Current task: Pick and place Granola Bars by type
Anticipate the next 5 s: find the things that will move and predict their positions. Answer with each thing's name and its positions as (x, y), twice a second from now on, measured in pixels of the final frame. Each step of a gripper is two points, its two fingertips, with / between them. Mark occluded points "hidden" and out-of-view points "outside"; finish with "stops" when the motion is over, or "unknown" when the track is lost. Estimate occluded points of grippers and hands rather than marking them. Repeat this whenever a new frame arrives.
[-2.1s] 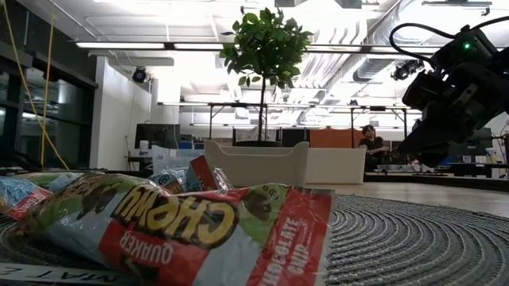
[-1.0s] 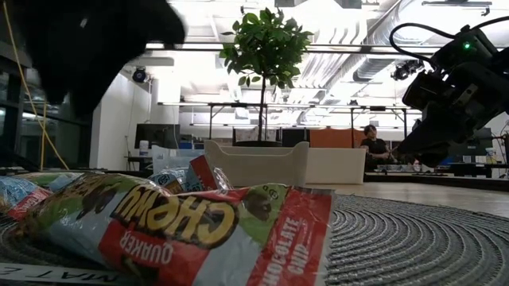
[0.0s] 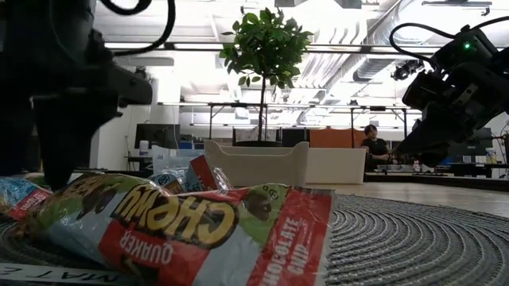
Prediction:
blue-green wrapped granola bar: (49, 184) (49, 184) (45, 181) (40, 183) (40, 184) (42, 178) (84, 114) (135, 40) hidden hidden hidden
blue wrapped granola bar: (169, 183) (169, 183) (166, 183) (157, 183) stops
robot's left gripper: (12, 176)/(55, 181) outside/(47, 206) outside/(40, 205) (1, 192)/(34, 193) (1, 188)/(33, 189) (10, 187)/(24, 188) (58, 136)/(68, 134) outside outside outside outside

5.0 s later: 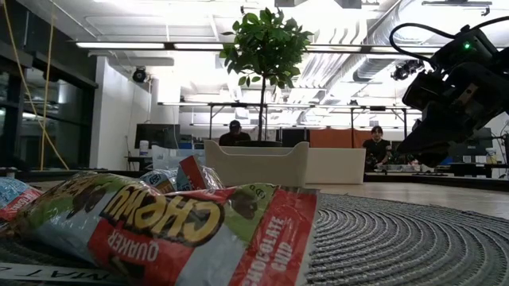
blue-green wrapped granola bar: hidden (253, 2) (255, 55) (257, 108) (256, 141) hidden hidden hidden hidden hidden hidden
robot's left gripper: outside outside (250, 67)/(250, 69) (250, 109)/(250, 112) (244, 141)/(244, 144) (246, 156)/(246, 157) (245, 159)/(244, 160) (246, 155)/(243, 159) (252, 143)/(247, 153) (258, 127)/(255, 141) (258, 106)/(258, 122)

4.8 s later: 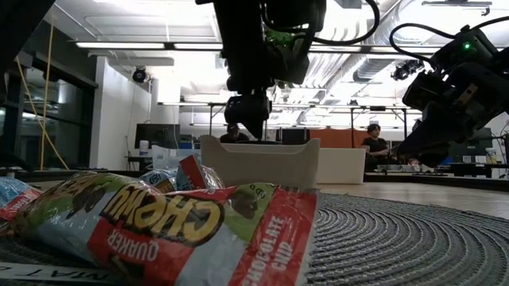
robot's left gripper: (258, 117)/(256, 133) (273, 73)/(280, 78) outside outside outside (132, 4)/outside (129, 116)/(192, 93) (118, 173)/(180, 160) (103, 198)/(166, 187) (118, 207)/(153, 200) (125, 203)/(144, 200)

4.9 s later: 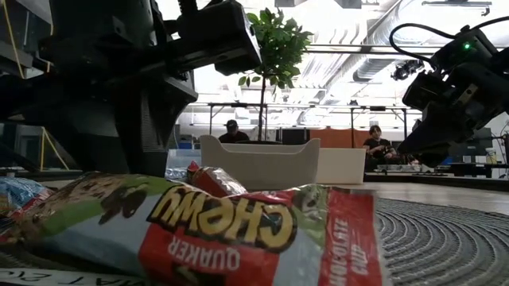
blue wrapped granola bar: (151, 184) (153, 137) hidden hidden hidden (249, 14) (252, 55) (255, 102) (257, 142) (256, 149) hidden
robot's left gripper: (125, 204)/(145, 200) (148, 150)/(164, 145) outside outside outside (241, 8)/(242, 8) (241, 64)/(241, 64) (246, 113)/(246, 112) (245, 145)/(246, 145) (229, 162)/(230, 163) (228, 166)/(228, 167)

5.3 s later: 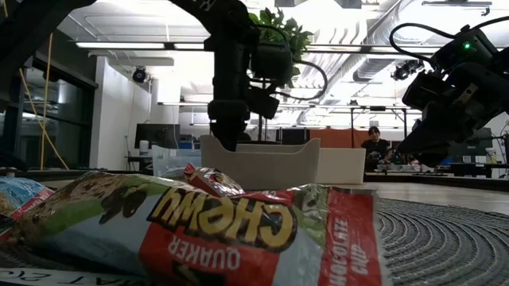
robot's left gripper: (226, 164)/(225, 165) (249, 110)/(246, 109) outside outside outside outside outside outside outside outside outside

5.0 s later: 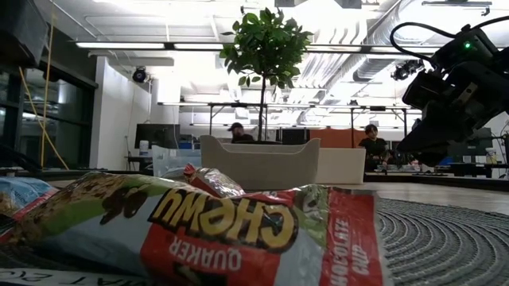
blue and red wrapped granola bar: (20, 198) (22, 180) (37, 108) hidden hidden hidden hidden hidden hidden hidden hidden
robot's right gripper: (399, 149)/(399, 149) (398, 149)/(398, 149) (399, 149)/(399, 149) (399, 149)/(399, 149) (378, 142)/(378, 142) (370, 44)/(370, 44) (376, 12)/(376, 12) outside outside outside outside

